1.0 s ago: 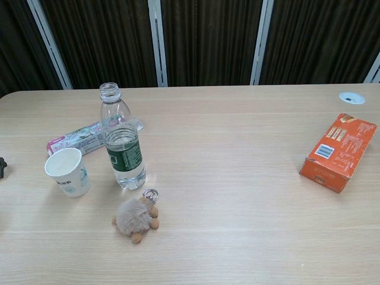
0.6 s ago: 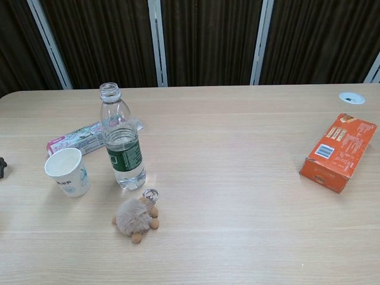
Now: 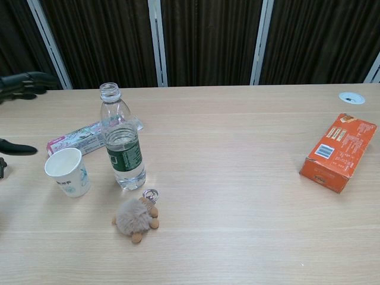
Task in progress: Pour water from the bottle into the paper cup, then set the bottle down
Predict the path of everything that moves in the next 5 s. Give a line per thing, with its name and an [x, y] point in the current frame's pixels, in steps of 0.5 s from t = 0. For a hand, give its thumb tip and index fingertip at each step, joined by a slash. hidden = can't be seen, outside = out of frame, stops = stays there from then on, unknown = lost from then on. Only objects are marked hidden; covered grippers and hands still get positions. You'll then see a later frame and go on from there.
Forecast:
clear water bottle with green label: [122, 141] [122, 141] [122, 141] [125, 141] [122, 131] [96, 84] [38, 80] [19, 112] [31, 124] [37, 128] [34, 129]
five-fingered robot hand: [36, 151]/[58, 81] [96, 147]/[107, 92] [127, 158]/[137, 106] [140, 156]/[147, 112] [141, 137]/[142, 118] [118, 94]/[117, 73] [60, 95]/[61, 74] [37, 128]/[43, 103] [46, 142]/[54, 109] [46, 147]/[60, 116] [43, 148]/[58, 117]

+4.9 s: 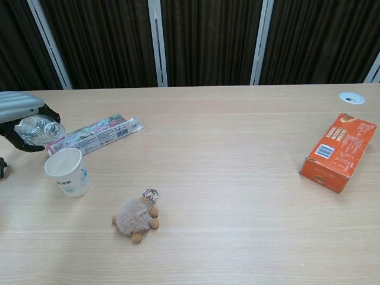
clear water bottle with green label: [36, 129] [28, 129] [26, 128] [26, 127] [25, 124] [25, 115] [46, 97] [111, 94] [141, 117] [148, 133] [144, 139]
five-fingered robot hand: [45, 148]/[59, 117] [35, 148]/[52, 116] [31, 145]/[51, 114] [29, 144]/[51, 113] [30, 141]/[50, 110] [37, 135]/[49, 101] [65, 114]/[68, 87] [132, 102]/[130, 83] [162, 121]/[159, 105] [169, 136]/[165, 119] [164, 147]/[167, 112]

